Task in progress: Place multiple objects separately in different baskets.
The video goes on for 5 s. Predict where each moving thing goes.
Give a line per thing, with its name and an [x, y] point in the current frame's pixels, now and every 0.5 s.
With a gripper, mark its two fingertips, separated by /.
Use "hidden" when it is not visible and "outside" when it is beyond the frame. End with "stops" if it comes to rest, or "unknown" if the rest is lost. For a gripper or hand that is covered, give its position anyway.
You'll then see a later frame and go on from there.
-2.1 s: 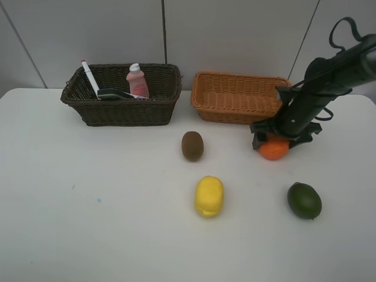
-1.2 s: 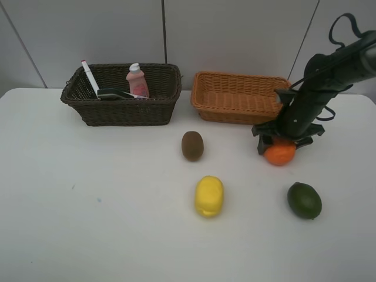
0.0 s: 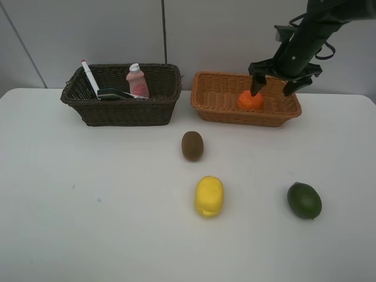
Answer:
brown kiwi: [193, 146] [193, 146] [193, 146] [193, 146] [193, 146] [194, 145] [208, 137] [248, 117] [277, 102] stops
black robot gripper: [253, 95]/[286, 95] [218, 115]/[254, 113] [175, 135]/[213, 130] [172, 143]/[209, 138] [173, 151]/[207, 145] [178, 154]/[207, 147] [193, 143]/[219, 136] [228, 112]/[258, 109] [259, 94]/[293, 93] [274, 115]/[312, 115] [286, 153]/[332, 154]

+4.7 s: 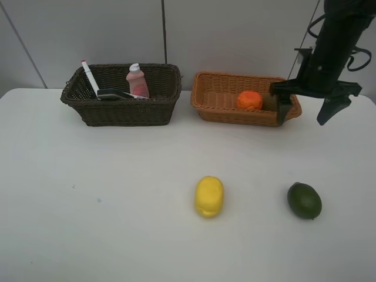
dark green lime: [304, 201] [304, 201] [304, 201] [304, 201] [303, 202] [305, 194] [288, 163] [242, 118] [211, 89] [211, 90] [210, 91]
black robot gripper: [280, 124]/[321, 125] [289, 171]/[337, 173] [284, 185]/[330, 184] [280, 197]/[325, 195] [279, 209]/[322, 206] [283, 208]/[320, 203] [274, 175]/[307, 170] [243, 124]/[275, 122] [221, 95]/[252, 95] [212, 131]/[250, 130] [203, 167]/[248, 165]

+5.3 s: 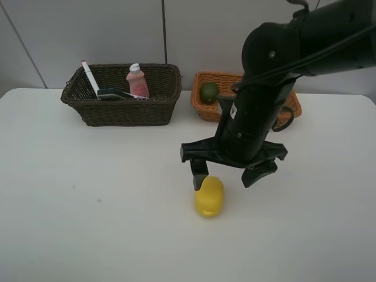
yellow lemon: [209, 196] [209, 196] [209, 196] [211, 197] [216, 157] [233, 77] [226, 99] stops
black robot gripper: [197, 190]/[246, 187] [186, 197]/[233, 197] [187, 209]/[232, 209] [193, 209]/[227, 209] [197, 172]/[230, 164] [219, 85]/[244, 83] [223, 88]/[255, 86] [291, 65]/[329, 67] outside outside outside

